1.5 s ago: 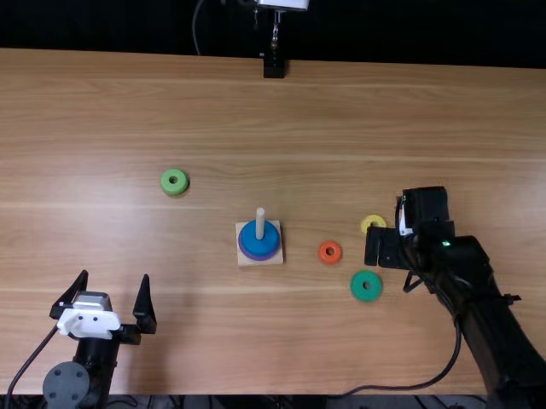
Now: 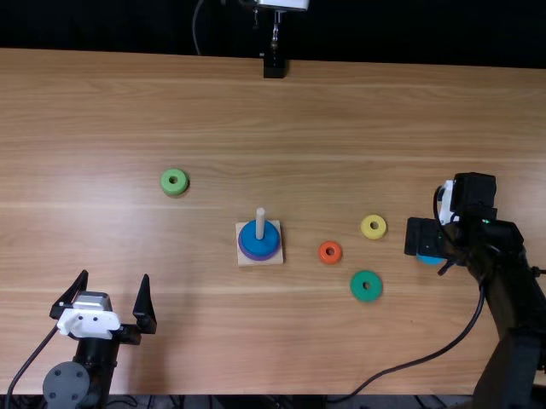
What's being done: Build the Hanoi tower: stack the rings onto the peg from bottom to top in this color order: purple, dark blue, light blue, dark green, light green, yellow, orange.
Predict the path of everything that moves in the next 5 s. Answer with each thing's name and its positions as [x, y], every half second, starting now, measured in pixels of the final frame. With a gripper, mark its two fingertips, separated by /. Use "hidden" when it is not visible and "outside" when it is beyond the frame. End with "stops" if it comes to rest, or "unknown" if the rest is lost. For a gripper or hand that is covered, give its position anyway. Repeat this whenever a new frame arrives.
light blue ring: [430, 248] [430, 248] [430, 248] [430, 248] [431, 248] [433, 251] [429, 249] [409, 225] [349, 207] [294, 192] [273, 197]
robot's right gripper: [413, 235]/[462, 240] [409, 240]/[458, 245] [410, 231]/[459, 235] [409, 234]/[457, 238] [409, 236]/[456, 240] [415, 243]/[449, 245] [413, 242]/[447, 243] [386, 216]/[420, 212] [323, 198]/[356, 181] [270, 198]/[302, 171] [249, 207]/[280, 177]

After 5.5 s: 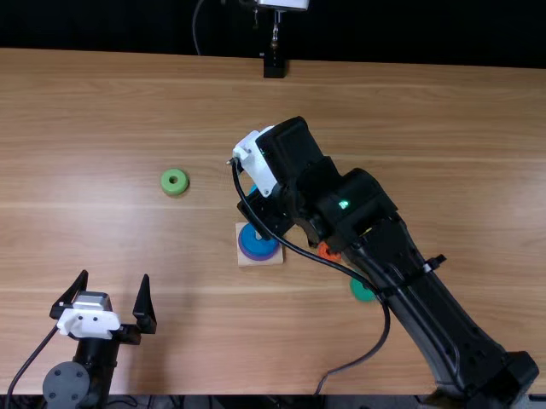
robot's right gripper: [243, 208]/[272, 179] [237, 212]/[265, 185] [237, 212]/[265, 186] [232, 216]/[261, 189] [232, 217]/[261, 190] [232, 217]/[261, 190] [232, 217]/[261, 190] [233, 217]/[261, 190] [235, 216]/[263, 189] [241, 212]/[270, 186] [241, 212]/[270, 186]

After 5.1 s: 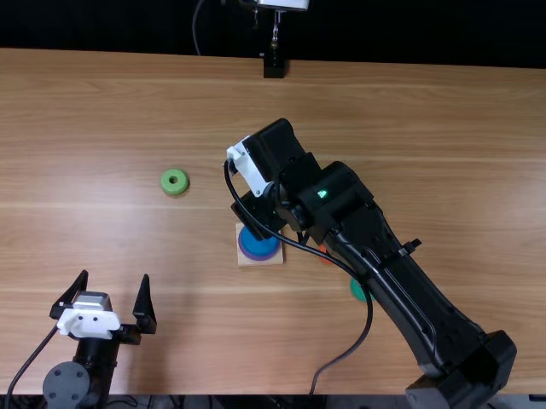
robot's right gripper: [241, 212]/[270, 186] [240, 211]/[269, 185] [240, 211]/[269, 185] [238, 213]/[267, 187] [232, 218]/[261, 191] [236, 212]/[273, 178] [238, 172]/[284, 138] [316, 168]/[371, 147] [339, 238]/[389, 226] [342, 268]/[391, 256] [342, 279]/[390, 267]

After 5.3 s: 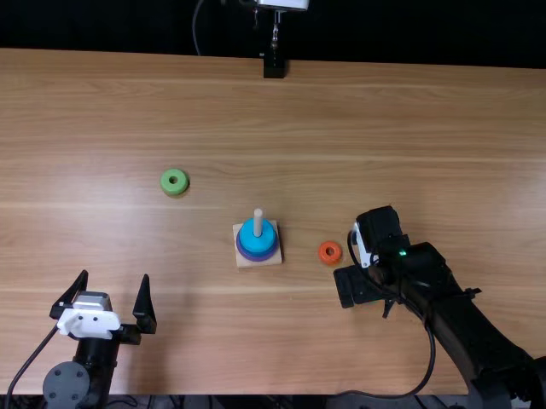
dark green ring: hidden hidden hidden hidden hidden hidden hidden [268, 198] [254, 206] stops
robot's right gripper: [343, 287]/[390, 275] [344, 291]/[391, 279] [343, 294]/[389, 282] [344, 292]/[373, 286] [330, 243]/[361, 235] [300, 217]/[332, 201] [265, 209]/[295, 190] [253, 210]/[283, 191] [240, 223]/[269, 201] stops

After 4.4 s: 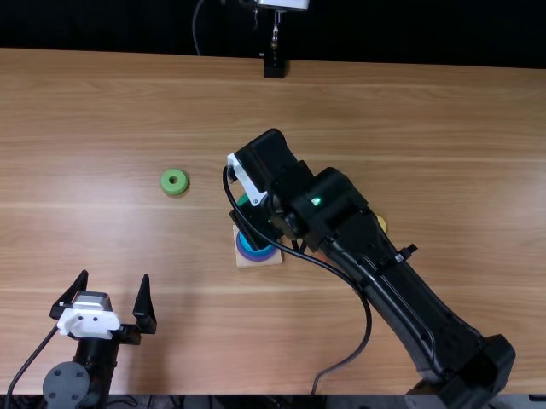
robot's right gripper: [239, 224]/[268, 203] [239, 224]/[268, 203] [240, 224]/[268, 203] [240, 225]/[268, 204] [242, 226]/[270, 205] [248, 222]/[285, 195] [247, 222]/[291, 190] [238, 220]/[285, 186] [232, 206]/[275, 176] [236, 198]/[250, 188] [248, 204]/[252, 202]

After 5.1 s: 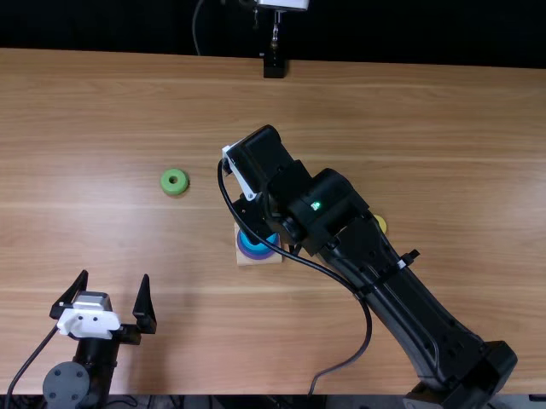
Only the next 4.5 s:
dark green ring: hidden hidden hidden hidden [257, 212] [257, 212] [257, 223] [258, 229] stops
robot's right gripper: [249, 203]/[251, 202] [252, 210]/[252, 210] [252, 211]/[252, 210] [248, 201]/[251, 199] [256, 194]/[256, 194] [257, 194]/[257, 194] [258, 193]/[258, 193] [248, 186]/[254, 182] [255, 177]/[291, 158] [366, 141]/[425, 131]

